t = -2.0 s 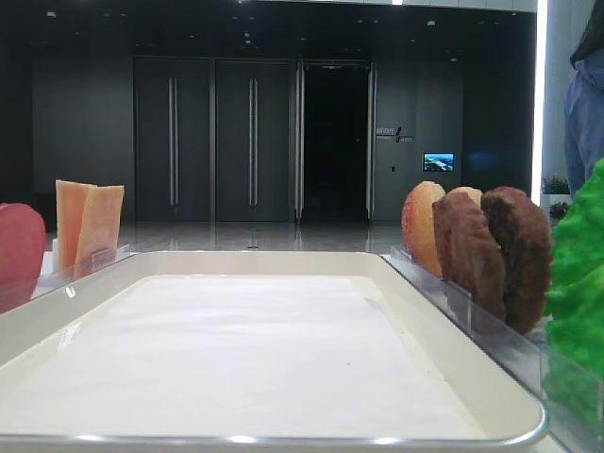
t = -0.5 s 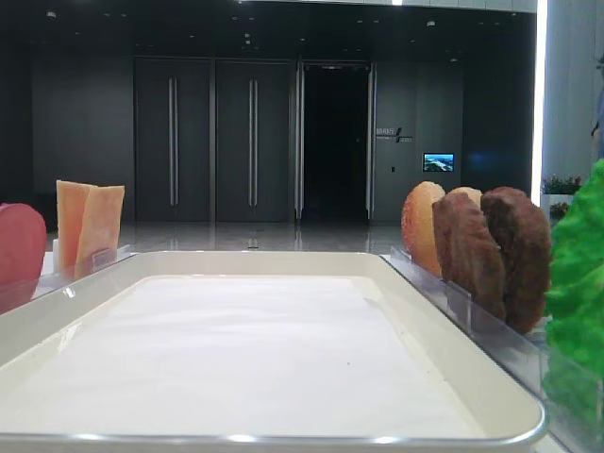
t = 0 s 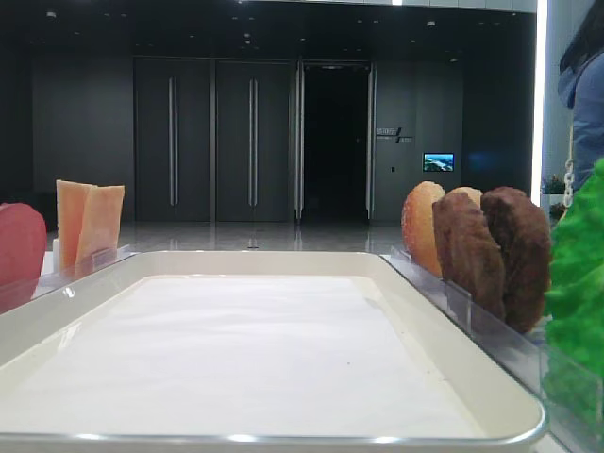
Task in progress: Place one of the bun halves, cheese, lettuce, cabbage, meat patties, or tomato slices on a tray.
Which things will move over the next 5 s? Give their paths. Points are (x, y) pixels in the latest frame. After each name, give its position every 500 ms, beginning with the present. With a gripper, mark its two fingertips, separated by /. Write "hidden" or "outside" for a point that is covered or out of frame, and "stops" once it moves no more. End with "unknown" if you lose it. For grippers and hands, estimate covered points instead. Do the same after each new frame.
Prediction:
toasted bottom bun half: hidden hidden hidden hidden hidden hidden hidden hidden hidden (2, 160) (94, 96)

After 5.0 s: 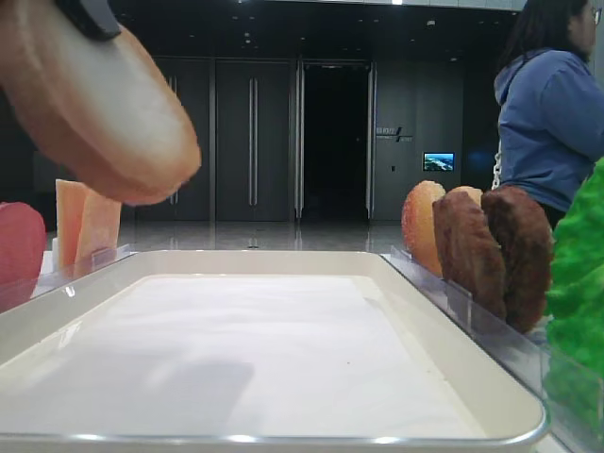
toasted bottom bun half: (94, 96) (167, 153) (251, 247) (270, 295) (262, 317) (250, 327) (232, 341) (217, 366) (212, 377) stops
black robot gripper: (109, 34)/(19, 40) (170, 87)/(86, 98) (243, 180)/(176, 199) (260, 230)/(198, 248) (252, 253)/(192, 270) (252, 256)/(175, 290) (253, 258)/(150, 323) (232, 257)/(121, 327) (199, 220)/(94, 282) (163, 163)/(65, 214) outside

